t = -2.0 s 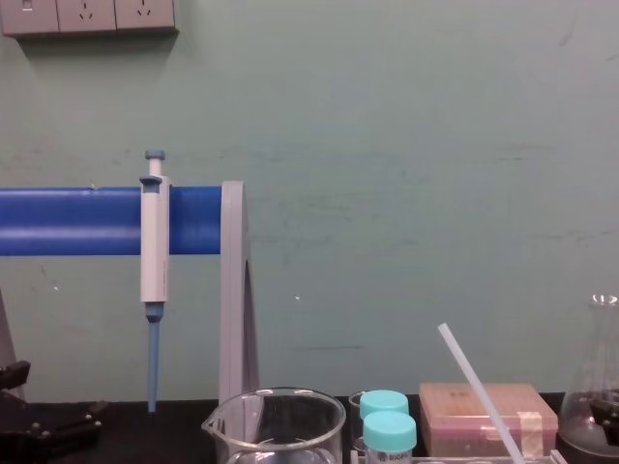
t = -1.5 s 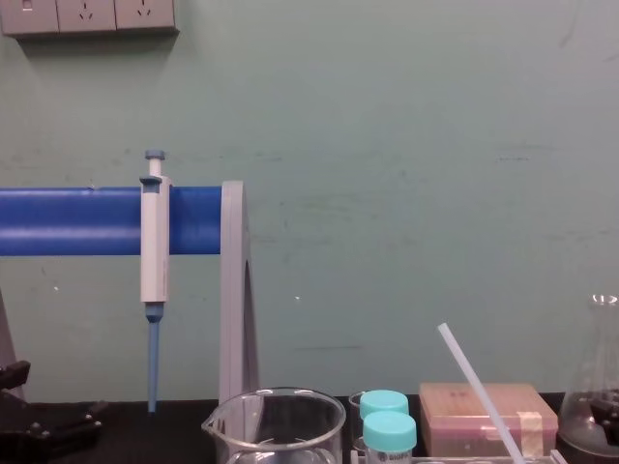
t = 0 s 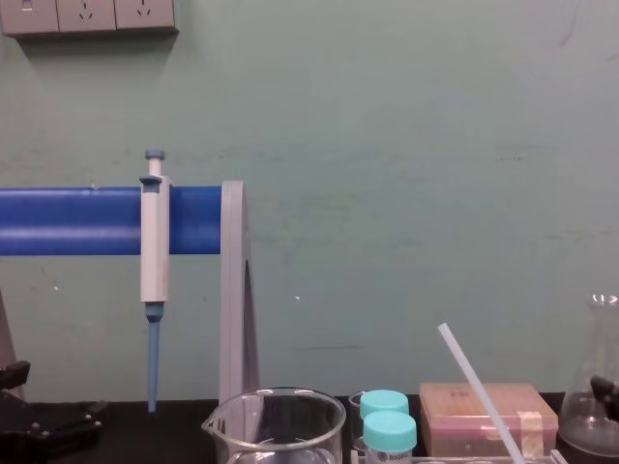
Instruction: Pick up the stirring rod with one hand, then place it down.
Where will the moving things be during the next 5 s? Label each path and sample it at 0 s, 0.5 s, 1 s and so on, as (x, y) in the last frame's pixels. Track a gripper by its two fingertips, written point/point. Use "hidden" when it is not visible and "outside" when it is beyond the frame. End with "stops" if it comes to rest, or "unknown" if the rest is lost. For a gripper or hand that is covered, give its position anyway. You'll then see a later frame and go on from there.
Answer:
translucent white stirring rod: (507, 439) (507, 439) (507, 439) (507, 439) (507, 439) (507, 434) (510, 407) (512, 381) (523, 327) (545, 230) (553, 183)
right black gripper: (594, 388)/(617, 358) (539, 340)/(599, 317) (489, 369)/(546, 342) (440, 398)/(493, 366) (443, 396)/(486, 370) (448, 387)/(482, 366) (461, 353)/(489, 337) (475, 319)/(495, 308) (497, 259)/(513, 252) (529, 160)/(549, 153) (541, 112)/(562, 106)

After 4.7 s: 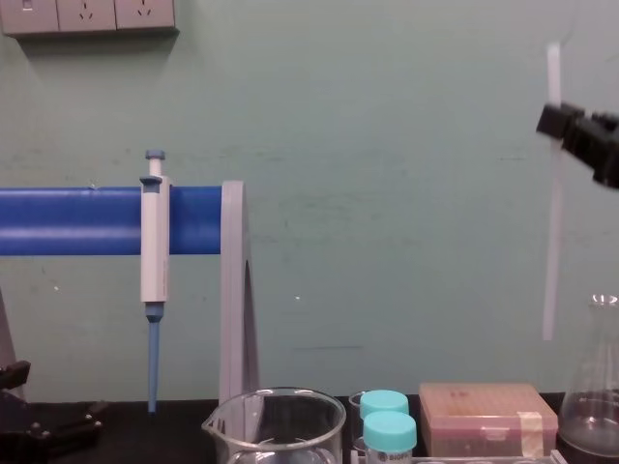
translucent white stirring rod: (554, 191) (552, 177) (550, 163) (548, 168) (546, 170) (547, 172) (547, 174) (547, 176) (549, 190) (551, 207) (551, 250)
right black gripper: (543, 120)/(563, 114) (540, 106)/(561, 101) (538, 93)/(559, 87) (534, 97)/(556, 91) (533, 98)/(554, 92) (533, 101)/(554, 95) (533, 103)/(555, 97) (534, 105)/(555, 99) (538, 116)/(560, 111) (544, 130)/(565, 126) (542, 175)/(563, 170)

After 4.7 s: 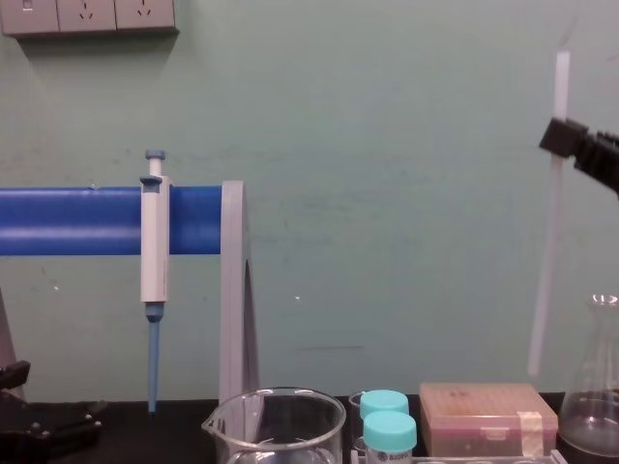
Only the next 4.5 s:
translucent white stirring rod: (552, 214) (549, 275) (546, 336) (544, 397) (535, 422) (539, 430) (513, 436) stops
right black gripper: (546, 135)/(568, 131) (539, 201)/(559, 196) (532, 266)/(550, 261) (524, 332)/(542, 326) (516, 360)/(533, 354) (514, 370)/(531, 364) (504, 371)/(523, 357) (535, 346)/(583, 327) (560, 358)/(617, 336) (568, 400)/(617, 375)

